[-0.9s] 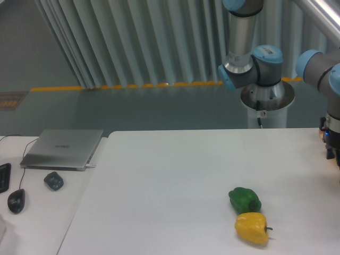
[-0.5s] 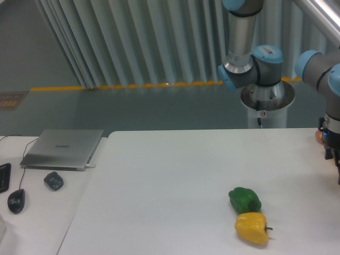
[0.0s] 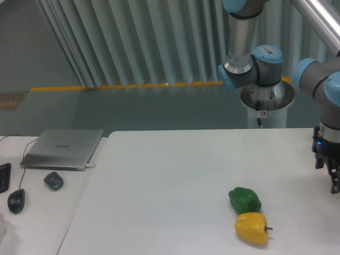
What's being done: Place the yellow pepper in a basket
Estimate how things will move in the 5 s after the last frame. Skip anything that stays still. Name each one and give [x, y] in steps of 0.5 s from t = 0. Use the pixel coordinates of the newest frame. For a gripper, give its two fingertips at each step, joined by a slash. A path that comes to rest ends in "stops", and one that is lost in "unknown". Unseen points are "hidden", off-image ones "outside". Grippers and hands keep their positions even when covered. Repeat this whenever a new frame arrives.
yellow bell pepper: [252, 228] [252, 228] [252, 228] [252, 228] [252, 228] [251, 230] [265, 225] [302, 206] [327, 188] [339, 173] hidden
gripper: [337, 188]/[320, 165] [317, 220]/[306, 195] [291, 231]/[289, 206] [269, 235]/[271, 210] [262, 244]/[266, 218] [262, 242]/[264, 225] [273, 237]/[271, 225] [325, 213]/[318, 202] outside outside outside

